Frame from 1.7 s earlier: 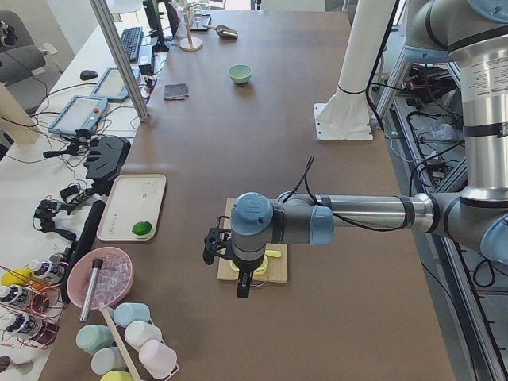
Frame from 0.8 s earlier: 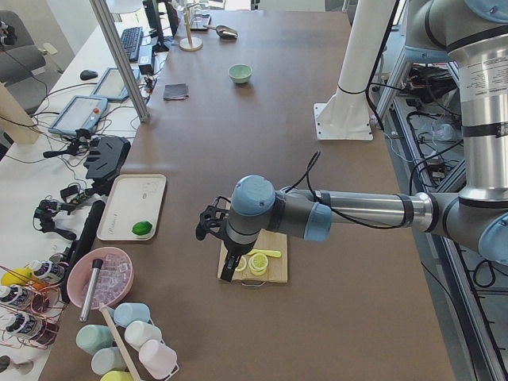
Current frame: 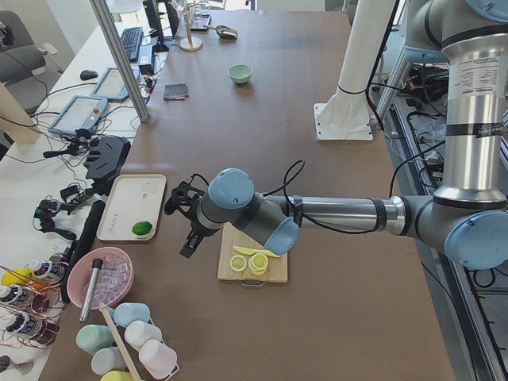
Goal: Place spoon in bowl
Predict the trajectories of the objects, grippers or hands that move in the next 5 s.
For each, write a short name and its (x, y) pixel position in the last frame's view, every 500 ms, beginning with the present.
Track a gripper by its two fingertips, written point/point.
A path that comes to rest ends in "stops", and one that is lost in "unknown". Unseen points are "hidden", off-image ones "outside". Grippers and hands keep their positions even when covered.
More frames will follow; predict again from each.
green bowl: (240, 74) (240, 74) (240, 74) (241, 75) (243, 77) (246, 88) (251, 109) (252, 116) (252, 120) stops
robot's left gripper: (186, 250)/(202, 225) (188, 235)/(205, 211) (190, 231)/(206, 208) (190, 231)/(206, 208) (191, 232)/(207, 209) (191, 231)/(207, 209) (192, 231)/(208, 208) (196, 228)/(211, 204) (217, 222)/(223, 197) (246, 228)/(247, 205) (250, 226)/(251, 207)
robot's right gripper: (248, 6)/(244, 1) (239, 23)/(240, 18) (238, 56)/(241, 51) (243, 66)/(247, 61) (247, 72)/(249, 69) (247, 80)/(247, 79) (257, 101)/(257, 101) (255, 111)/(257, 109) (245, 85)/(250, 78) (240, 50)/(243, 43) (243, 21)/(243, 15)

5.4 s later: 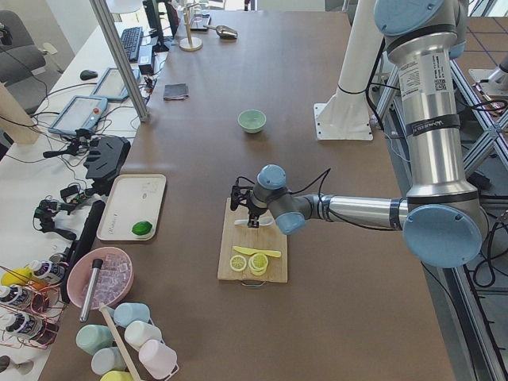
white spoon: (256, 221) (256, 221) (247, 199) (238, 173) (235, 144) (245, 116) (246, 120) (246, 123) stops
robot's left gripper: (249, 225)/(250, 215) (249, 228)/(249, 219) (246, 218)/(247, 215) (231, 177)/(231, 174) (233, 132)/(232, 129) (244, 119)/(243, 117) (246, 123)/(243, 110) (238, 130)/(239, 115) (219, 157)/(228, 141) (214, 217)/(229, 197) (224, 254)/(241, 231)
robot's right gripper: (247, 11)/(246, 5) (247, 10)/(247, 4) (248, 10)/(247, 4) (249, 10)/(249, 3) (252, 9)/(252, 3) (253, 10)/(253, 3) (253, 10)/(254, 3) (257, 13)/(259, 6) (260, 11)/(261, 4) (265, 3)/outside (267, 3)/outside

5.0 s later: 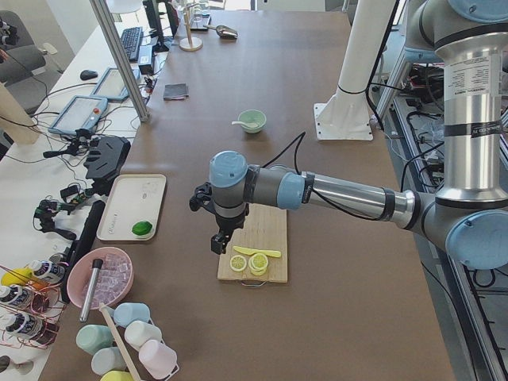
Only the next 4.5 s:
robot's left gripper: (224, 253)/(240, 230) (224, 273)/(241, 249) (234, 282)/(247, 256) (242, 275)/(253, 247) (240, 272)/(250, 244) stops

